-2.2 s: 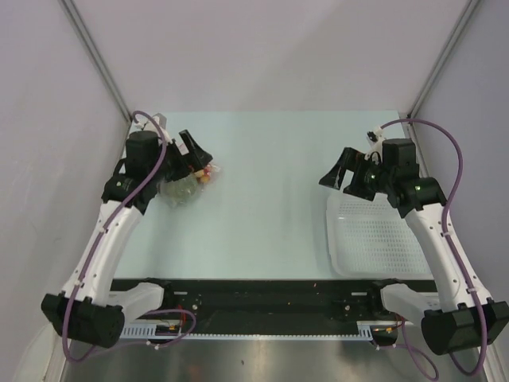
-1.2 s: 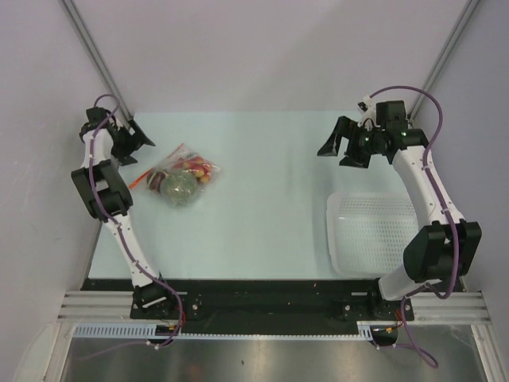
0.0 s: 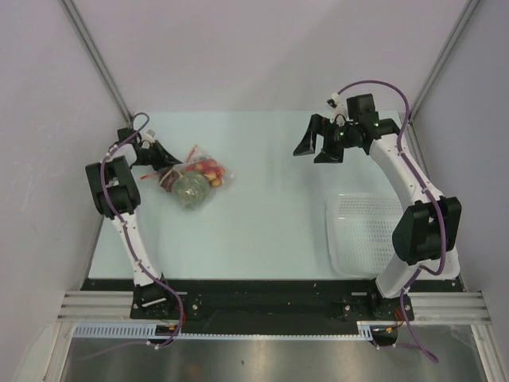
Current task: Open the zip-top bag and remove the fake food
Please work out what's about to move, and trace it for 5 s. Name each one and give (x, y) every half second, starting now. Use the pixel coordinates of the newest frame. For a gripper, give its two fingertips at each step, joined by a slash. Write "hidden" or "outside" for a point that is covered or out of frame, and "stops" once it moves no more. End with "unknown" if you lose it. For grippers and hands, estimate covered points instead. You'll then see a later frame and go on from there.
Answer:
clear zip-top bag with orange zipper: (191, 177) (201, 172) (210, 177) (214, 181) (216, 183) (215, 186) stops
dark red apple: (170, 180) (181, 169) (190, 172) (196, 179) (198, 181) (196, 183) (195, 185) (197, 187) stops
red and yellow fruit cluster: (208, 172) (217, 177) (226, 186) (233, 190) (235, 190) (234, 192) stops
round green melon: (191, 189) (197, 194) (203, 196) (208, 200) (210, 200) stops
robot's left gripper: (184, 165)/(184, 165) (197, 144)/(197, 144) (220, 157)/(220, 157) (218, 160)/(218, 160) (222, 162)/(225, 160) (224, 155)/(233, 148) (235, 155)/(242, 148) (241, 157)/(242, 156) (241, 152)/(241, 152) (241, 152)/(241, 152) (246, 150)/(249, 147)
robot's right gripper: (295, 154)/(314, 160) (285, 159)/(305, 164) (264, 157)/(280, 161) (252, 153)/(263, 154) (244, 146)/(250, 148) (242, 147)/(244, 149) (243, 151)/(243, 152) (245, 148)/(245, 150) (250, 149)/(250, 152) (248, 153)/(248, 154) (247, 154)/(247, 154)

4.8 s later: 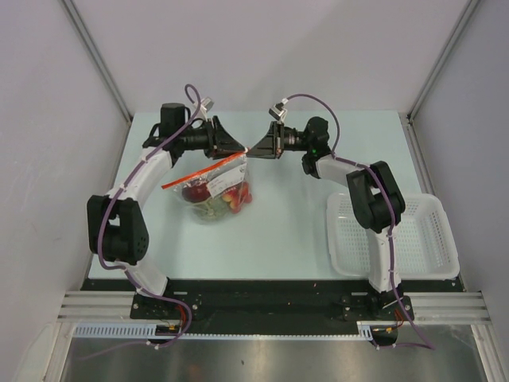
clear zip-top bag with orange zipper: (215, 189) (216, 189) (218, 188) (221, 186) (218, 195) (218, 196) (220, 198) (221, 199) (221, 199) (236, 193) (241, 190)
dark red apple: (196, 191) (198, 189) (199, 188) (203, 187) (196, 202) (197, 201) (202, 203) (204, 205) (204, 205) (223, 196) (232, 196)
red and yellow fruit cluster: (236, 195) (237, 194) (238, 194) (240, 193) (240, 197) (238, 200) (240, 199) (243, 201) (243, 200) (251, 195) (253, 190)
round green melon: (210, 204) (212, 203) (212, 203) (213, 202) (216, 207) (213, 210) (216, 213) (216, 215) (216, 215) (228, 210) (235, 209)
robot's left gripper: (241, 153)/(245, 149) (247, 149)/(249, 147) (250, 147)/(250, 147) (241, 154)/(241, 154) (214, 179)/(214, 179) (223, 167)/(223, 167) (226, 168)/(226, 168) (227, 169)/(227, 169) (226, 169)/(226, 169) (213, 190)/(213, 190) (220, 193)/(220, 193)
robot's right gripper: (247, 153)/(247, 153) (249, 153)/(249, 153) (250, 153)/(250, 153) (256, 150)/(256, 150) (271, 132)/(271, 132) (243, 156)/(247, 160) (243, 158)/(244, 160) (241, 158)/(244, 158) (239, 162)/(239, 162) (256, 150)/(256, 150) (252, 141)/(258, 144)

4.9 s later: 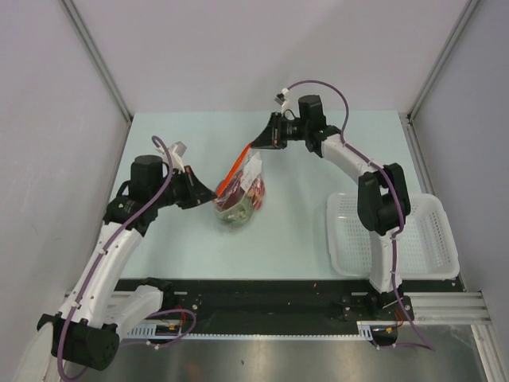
clear zip-top bag with orange zipper: (240, 190) (243, 189) (242, 189) (241, 190) (242, 190) (242, 191) (243, 192) (243, 192) (243, 183) (223, 181) (226, 186)
dark red apple: (231, 197) (235, 196) (234, 196) (234, 196) (235, 196) (236, 198) (238, 199) (237, 200) (240, 191) (223, 196) (230, 196)
red and yellow fruit cluster: (253, 191) (251, 188) (250, 188) (249, 188) (249, 187) (249, 188) (250, 188) (250, 188) (245, 181) (226, 180) (227, 180)
round green melon: (234, 208) (239, 209) (239, 209) (239, 209) (239, 210) (239, 211) (239, 211) (239, 211) (241, 206) (218, 204) (218, 206)
robot's left gripper: (215, 195)/(215, 195) (225, 189)/(225, 189) (225, 195)/(225, 195) (224, 197)/(224, 197) (222, 197)/(229, 197) (232, 167)/(243, 164) (243, 167)/(254, 164) (256, 167)/(257, 167) (235, 153)/(235, 153) (209, 149)/(209, 149) (211, 160)/(211, 160)
robot's right gripper: (252, 145)/(253, 145) (258, 159)/(279, 169) (254, 161)/(278, 170) (242, 163)/(264, 171) (247, 173)/(248, 173) (247, 173)/(252, 174) (252, 174)/(252, 174) (252, 174)/(252, 174) (256, 174)/(256, 174) (240, 177)/(240, 177) (248, 186)/(248, 186)

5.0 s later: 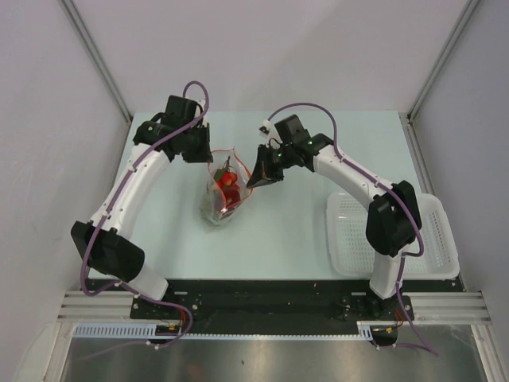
clear zip-top bag with orange zipper: (226, 186) (227, 188) (229, 188) (236, 188) (242, 191) (241, 195) (239, 197) stops
dark red apple: (231, 196) (232, 196) (233, 196) (240, 197) (250, 195) (253, 196) (255, 197) (256, 198) (255, 196) (256, 183) (308, 195)
red and yellow fruit cluster: (227, 180) (227, 181) (228, 181) (231, 183) (239, 186) (239, 189) (236, 190) (234, 190) (231, 190) (232, 191) (237, 191)
round green melon: (218, 206) (219, 207) (220, 207) (224, 208) (229, 212) (229, 212) (227, 211) (225, 211) (222, 212) stops
robot's left gripper: (211, 160)/(211, 160) (201, 160)/(226, 158) (207, 180)/(226, 181) (219, 180)/(219, 180) (235, 180)/(235, 180) (237, 179)/(237, 179) (242, 178)/(242, 178) (239, 179)/(239, 179) (243, 182)/(243, 182) (242, 184)/(242, 184) (241, 186)/(241, 186)
robot's right gripper: (249, 186)/(249, 186) (250, 186)/(250, 186) (251, 184)/(251, 184) (265, 182)/(265, 182) (261, 166)/(273, 164) (249, 193)/(260, 191) (242, 199)/(264, 195) (243, 203)/(265, 198) (246, 200)/(258, 197) (249, 184)/(265, 181) (306, 184)/(324, 185)

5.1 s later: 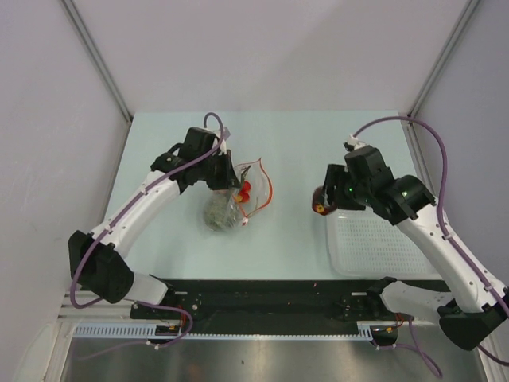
clear zip-top bag with orange zipper: (237, 197) (237, 199) (239, 202) (241, 203) (243, 204) (246, 204) (249, 205) (245, 209) (241, 212) stops
dark red apple: (324, 201) (350, 237) (352, 248) (353, 254) (354, 258) stops
red and yellow fruit cluster: (239, 191) (241, 194) (244, 197) (246, 199) (248, 200) (250, 199) (249, 200) (232, 202) (226, 207) (227, 207) (231, 206)
round green melon: (221, 213) (220, 214) (221, 216) (222, 218) (224, 220) (231, 223) (240, 226) (241, 229) (240, 232) (238, 234) (236, 235)
robot's left gripper: (241, 186)/(241, 186) (239, 191)/(239, 191) (242, 191)/(242, 191) (242, 192)/(242, 192) (243, 193)/(243, 193) (246, 189)/(246, 189) (247, 189)/(247, 189) (248, 190)/(248, 190) (248, 191)/(248, 191) (243, 191)/(243, 191) (227, 188)/(227, 188)
robot's right gripper: (321, 198)/(340, 200) (351, 235)/(369, 242) (344, 243)/(361, 250) (342, 239)/(370, 250) (299, 195)/(325, 201) (264, 186)/(273, 187) (251, 184)/(258, 185) (239, 188)/(251, 187) (232, 197)/(247, 194) (236, 198)/(245, 196) (231, 205)/(241, 201)

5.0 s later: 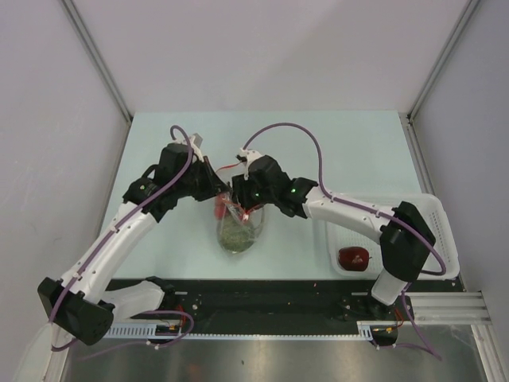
red and yellow fruit cluster: (231, 206) (234, 194) (237, 183) (269, 164) (343, 191) (372, 205) (350, 214) (354, 230) (357, 228) (363, 228) (366, 228)
robot's left gripper: (228, 188)/(228, 188) (222, 197)/(222, 197) (225, 203)/(225, 203) (225, 201)/(225, 201) (228, 200)/(228, 200) (231, 196)/(231, 196) stops
robot's right gripper: (231, 205)/(241, 201) (235, 198)/(245, 194) (231, 173)/(241, 171) (273, 151)/(285, 150) (366, 175)/(379, 180) (391, 207)/(402, 216) (351, 206)/(357, 216) (358, 220)/(363, 231) (359, 222)/(371, 239) (357, 221)/(380, 239) (328, 206)/(354, 216)

